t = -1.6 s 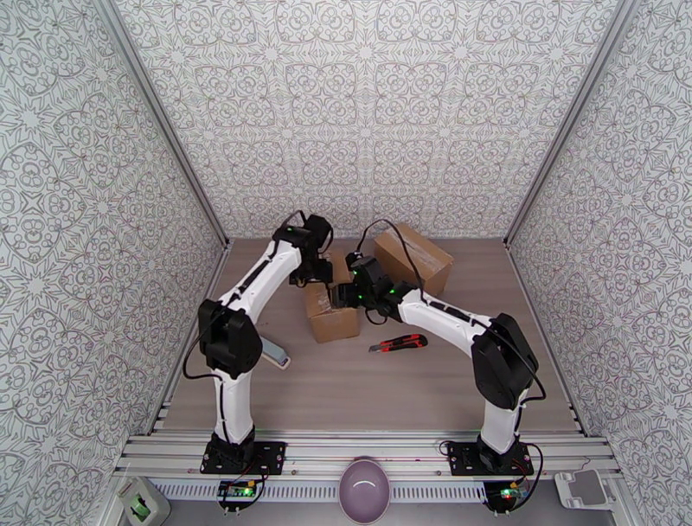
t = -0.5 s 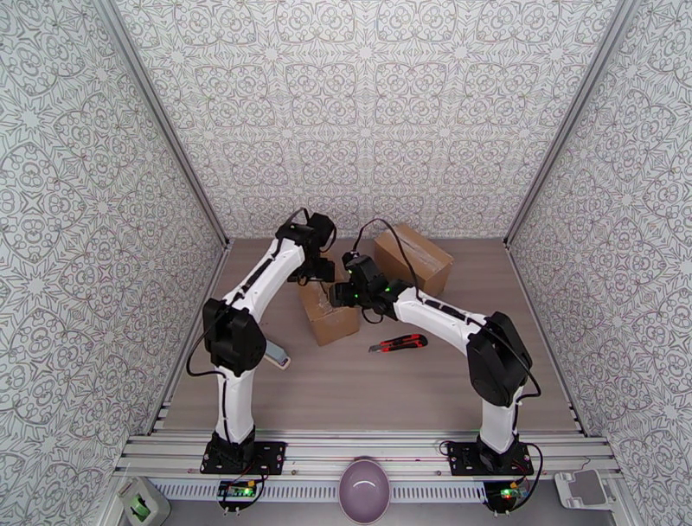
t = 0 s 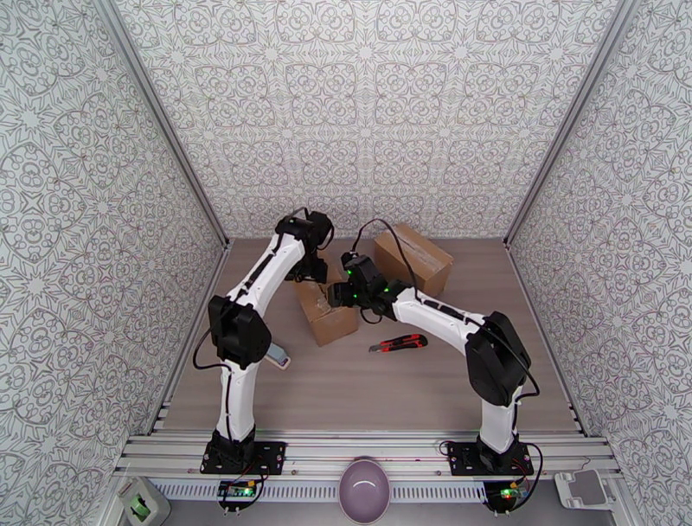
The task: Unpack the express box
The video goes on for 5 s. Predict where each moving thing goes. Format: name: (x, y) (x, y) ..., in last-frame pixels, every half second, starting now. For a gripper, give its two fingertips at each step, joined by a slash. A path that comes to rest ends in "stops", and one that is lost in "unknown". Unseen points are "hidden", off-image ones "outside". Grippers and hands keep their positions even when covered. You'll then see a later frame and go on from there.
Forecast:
left gripper: (322, 286)/(317, 285) (317, 283)/(312, 282) (311, 281)/(307, 280) (312, 276)/(308, 277) (317, 269)/(313, 274) (317, 260)/(314, 268) (314, 259)/(311, 266) (313, 260)/(310, 266) (316, 260)/(312, 267) (321, 260)/(318, 267) (326, 260)/(322, 267)
right gripper: (327, 292)/(328, 300) (325, 291)/(326, 299) (324, 290)/(325, 298) (326, 286)/(327, 294) (329, 282)/(330, 289) (325, 283)/(328, 290) (339, 283)/(343, 291) (357, 284)/(358, 292) (352, 285)/(353, 292) (330, 277)/(331, 285) (324, 279)/(326, 290)

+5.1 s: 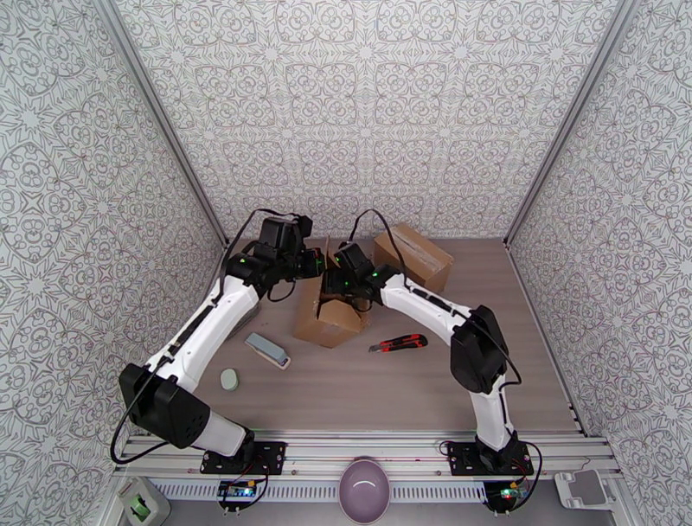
brown cardboard shipping box: (331, 299) (329, 299) (328, 297) (316, 290) (294, 276) (283, 269) stops
brown cardboard shipping box: (413, 264) (413, 264) (413, 264) (413, 264) (413, 264) (413, 264) (413, 264) (413, 265) (411, 266) (405, 269) (395, 277)
brown teddy bear: (333, 297) (332, 295) (329, 279) (330, 250) (338, 251) (339, 274) (336, 293) stops
left gripper: (327, 260)/(323, 267) (316, 258)/(313, 266) (305, 258)/(303, 265) (290, 255)/(290, 263) (268, 244)/(268, 250) (261, 234)/(261, 241) (272, 227)/(272, 234) (332, 232)/(332, 240) (392, 255)/(392, 262) (396, 263)/(396, 270) (386, 277)/(386, 283)
right gripper: (323, 280)/(325, 291) (326, 282)/(329, 292) (328, 268)/(330, 277) (338, 232)/(340, 244) (344, 231)/(345, 243) (333, 252)/(335, 263) (328, 258)/(331, 270) (376, 237)/(378, 249) (410, 240)/(411, 249) (409, 250)/(410, 257) (410, 267)/(411, 276)

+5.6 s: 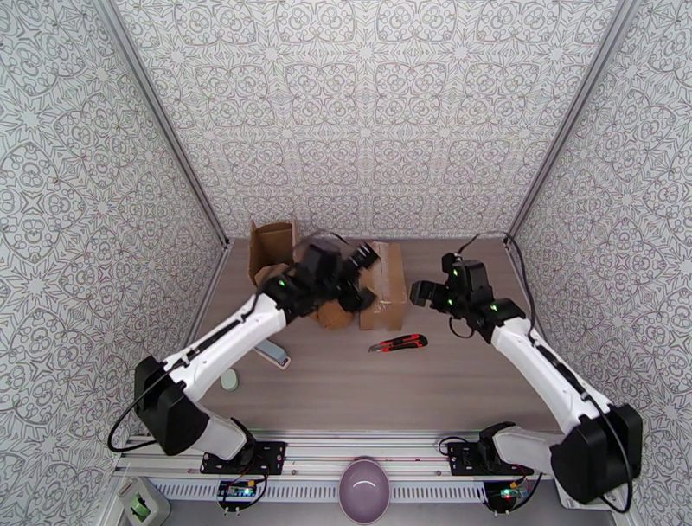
red and black utility knife: (400, 343) (400, 343) (400, 343) (400, 343) (400, 343) (401, 340) (403, 326) (412, 314) (421, 310) (424, 309) (425, 304)
left gripper: (373, 293)/(373, 300) (396, 340)/(398, 353) (398, 346)/(400, 361) (397, 342)/(400, 357) (397, 339)/(400, 352) (397, 338)/(400, 348) (399, 324)/(403, 332) (407, 313)/(412, 321) (415, 310)/(421, 317) stops
right gripper: (412, 289)/(412, 298) (429, 301)/(426, 309) (431, 303)/(427, 311) (428, 301)/(423, 310) (425, 300)/(421, 309) (431, 306)/(426, 314) (440, 325)/(434, 333) (436, 320)/(428, 330) (433, 304)/(422, 313) (435, 297)/(423, 307) (435, 292)/(422, 304)

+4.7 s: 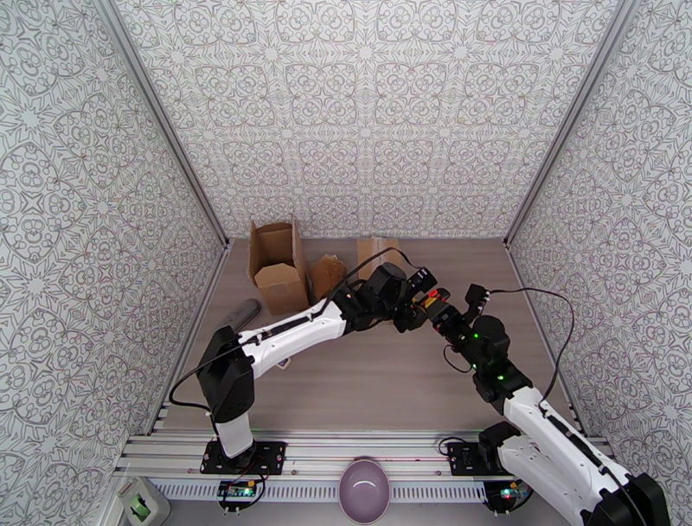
red and black utility knife: (425, 307) (425, 301) (422, 299) (423, 299) (428, 299) (434, 295) (435, 291) (437, 290) (437, 289) (422, 257) (398, 213)
left gripper: (418, 308)/(424, 316) (413, 309)/(418, 317) (411, 307)/(417, 315) (411, 305)/(418, 314) (415, 304)/(422, 312) (422, 301)/(427, 309) (424, 298)/(429, 305) (425, 297)/(431, 307) (423, 292)/(431, 311) (368, 235)/(386, 249) (358, 240)/(368, 253)
right gripper: (436, 295)/(423, 306) (434, 290)/(421, 303) (431, 289)/(418, 301) (429, 289)/(417, 301) (426, 292)/(414, 304) (429, 292)/(417, 304) (432, 289)/(421, 301) (434, 287)/(423, 301) (434, 287)/(425, 299) (422, 246)/(413, 255) (400, 202)/(391, 208)

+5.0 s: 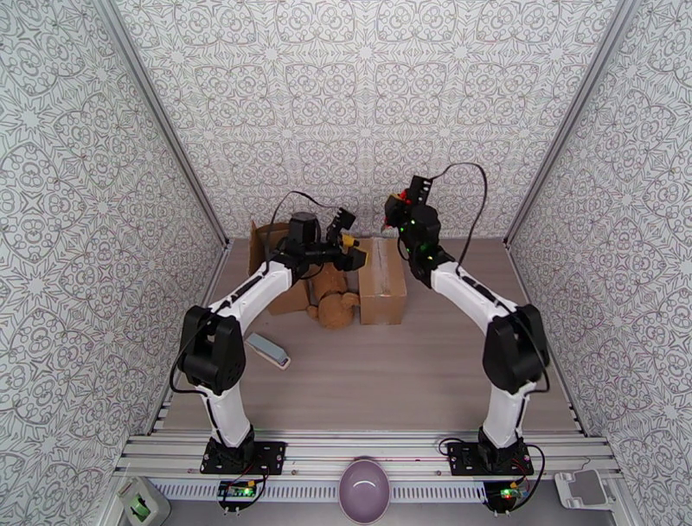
red and black utility knife: (397, 210) (384, 214) (380, 218) (378, 221) (376, 223) (374, 226) (373, 227) (372, 226) (372, 225) (372, 224) (375, 228)
left gripper: (358, 241)/(368, 254) (360, 267)/(370, 287) (362, 271)/(373, 293) stops
right gripper: (398, 199)/(389, 205) (385, 202)/(377, 206) (381, 205)/(373, 208) (379, 208)/(371, 211) (377, 210)/(370, 213) stops

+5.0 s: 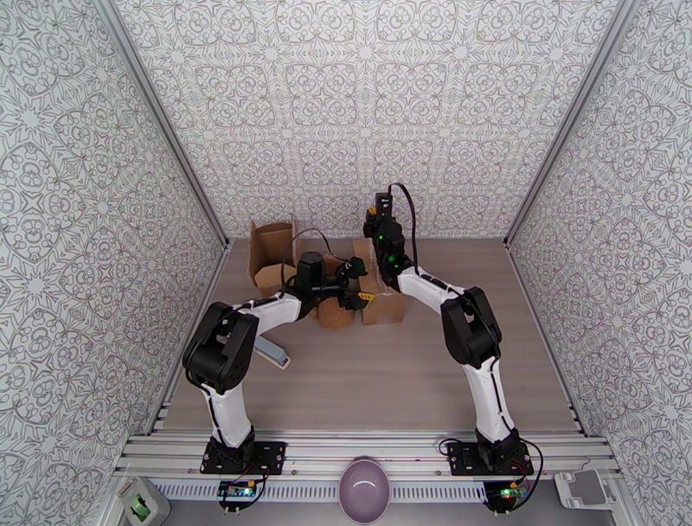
brown cardboard shipping box: (379, 280) (381, 280) (379, 277) (378, 274) (379, 272) (379, 270) (380, 269) (382, 269) (386, 270) (392, 271) (399, 274)
red and black utility knife: (375, 228) (376, 229) (373, 240) (374, 244) (377, 246) (379, 249) (381, 250) hidden hidden hidden hidden
left gripper: (363, 275)/(374, 297) (363, 275)/(375, 297) (363, 271)/(374, 291) (363, 267)/(374, 287) stops
right gripper: (376, 214)/(369, 216) (377, 215)/(370, 218) (374, 225)/(367, 227) (375, 228)/(368, 231) (377, 231)/(370, 233) (379, 233)/(372, 236) (382, 236)/(374, 238) (385, 239)/(378, 241) (386, 238)/(379, 240) (388, 235)/(381, 237) (389, 232)/(382, 234)

